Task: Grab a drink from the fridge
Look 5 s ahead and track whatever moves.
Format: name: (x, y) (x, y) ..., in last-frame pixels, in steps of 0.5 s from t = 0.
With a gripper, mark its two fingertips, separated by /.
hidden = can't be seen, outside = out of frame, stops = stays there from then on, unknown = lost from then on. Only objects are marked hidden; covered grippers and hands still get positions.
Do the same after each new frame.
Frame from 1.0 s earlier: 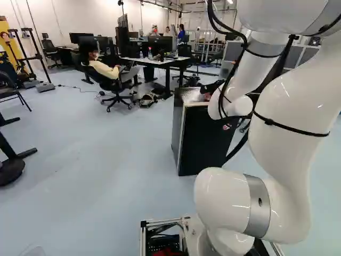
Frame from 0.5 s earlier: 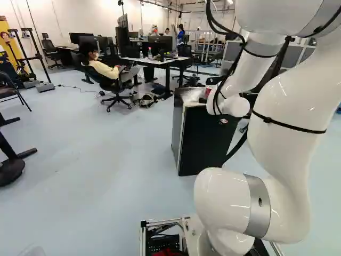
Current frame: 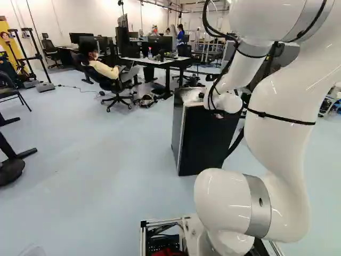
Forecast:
robot's right gripper: (201, 94)/(221, 94) (200, 91)/(218, 91) (200, 92)/(217, 92) (200, 91)/(217, 93) (201, 91)/(215, 93) (205, 91)/(211, 92) (205, 87)/(212, 87) (206, 85)/(212, 86) (204, 85)/(211, 86) (200, 87)/(207, 87) (194, 90)/(202, 91)

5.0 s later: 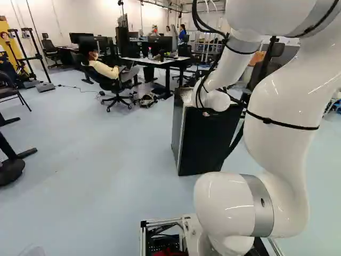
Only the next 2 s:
red drink can: hidden hidden (190, 108) (190, 113) (190, 116)
robot's right gripper: (194, 90)/(202, 91) (188, 98)/(196, 98) (185, 106)/(193, 106) (183, 113)/(192, 112) (182, 115)/(191, 115)

